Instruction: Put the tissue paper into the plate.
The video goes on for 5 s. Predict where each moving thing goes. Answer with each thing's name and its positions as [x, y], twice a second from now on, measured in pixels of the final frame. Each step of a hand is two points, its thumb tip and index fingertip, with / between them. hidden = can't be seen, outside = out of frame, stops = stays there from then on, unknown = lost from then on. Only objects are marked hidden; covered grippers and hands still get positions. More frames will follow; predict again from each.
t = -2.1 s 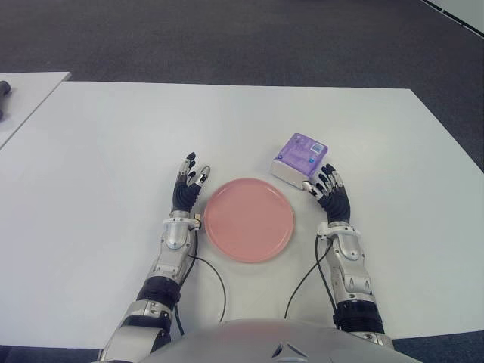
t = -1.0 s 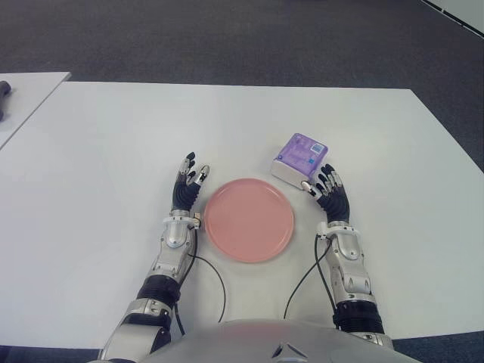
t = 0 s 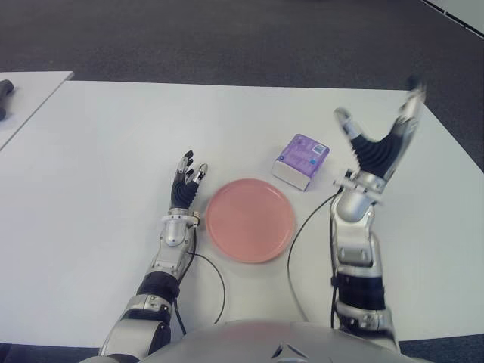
right robot hand: [338, 110]/[414, 78] [327, 85]/[410, 31] [306, 77]/[366, 17] [287, 101]/[316, 51] [276, 138]/[279, 99] [278, 162]/[270, 126] [288, 165]/[280, 129] [294, 159]/[292, 123] [298, 160]/[298, 125] [302, 163]/[300, 127] [299, 171]/[296, 134]

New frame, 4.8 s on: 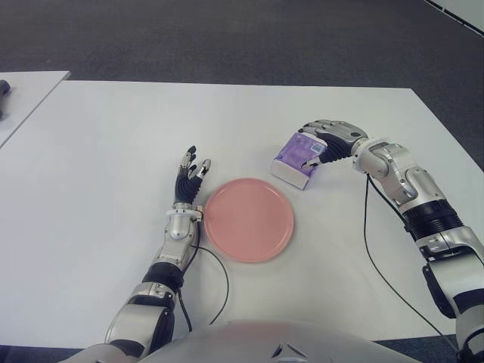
purple tissue pack: [299, 161] [299, 161] [296, 161] [294, 161] [293, 160] [292, 161] [290, 161] [290, 159] [290, 159] [290, 160] [289, 163]
right robot hand: [301, 167]/[299, 131] [297, 176]/[292, 139] [290, 179]/[289, 146] [288, 179]/[287, 146] [287, 180]/[286, 146] [288, 185]/[285, 148] [288, 190]/[284, 149] [287, 189]/[283, 148] [287, 188]/[283, 146] [287, 188]/[284, 147] [284, 189]/[284, 151]

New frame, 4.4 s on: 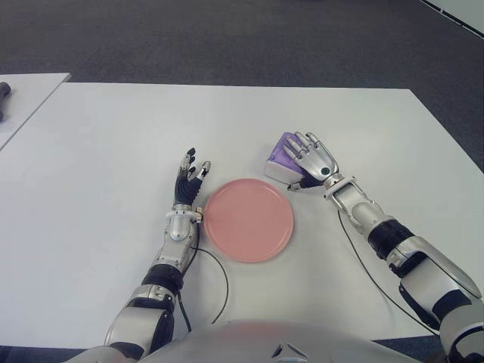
purple tissue pack: [290, 159] [289, 163] [289, 166] [288, 170] [287, 170] [298, 157] [296, 144] [278, 129] [259, 149] [240, 177] [235, 207]
right robot hand: [287, 188]/[284, 147] [285, 189]/[284, 150] [283, 190]/[284, 153] [280, 190]/[283, 156] [278, 190]/[283, 156] [285, 174]/[293, 141] [281, 161]/[293, 124] [261, 150]/[278, 106] [247, 174]/[256, 128] [235, 207]/[233, 160] [233, 235]/[224, 191]

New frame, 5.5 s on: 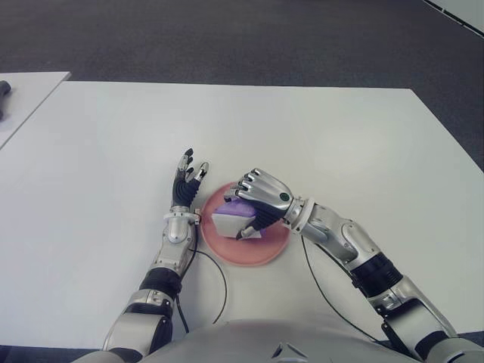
purple tissue pack: [240, 214] [240, 209] [241, 206] [244, 208] [249, 210] [252, 212] [256, 214] stops
right robot hand: [237, 238]/[225, 199] [236, 233]/[226, 195] [235, 229]/[227, 191] [240, 234]/[221, 188] [243, 240]/[217, 188] [244, 243]/[219, 192] [246, 245]/[221, 195] [247, 225]/[224, 167] [254, 175]/[242, 112] [286, 127]/[292, 69] [323, 108]/[344, 56]

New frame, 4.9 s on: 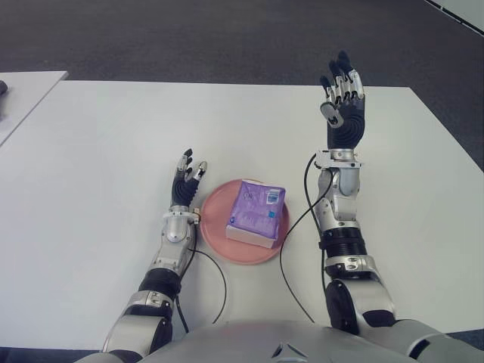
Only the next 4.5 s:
right robot hand: [323, 106]/[343, 51] [324, 117]/[348, 76] [324, 125]/[352, 95] [322, 125]/[351, 94] [321, 124]/[350, 93] [320, 123]/[350, 92] [320, 123]/[350, 92] [320, 122]/[351, 92] [309, 148]/[337, 124] [302, 169]/[327, 150]

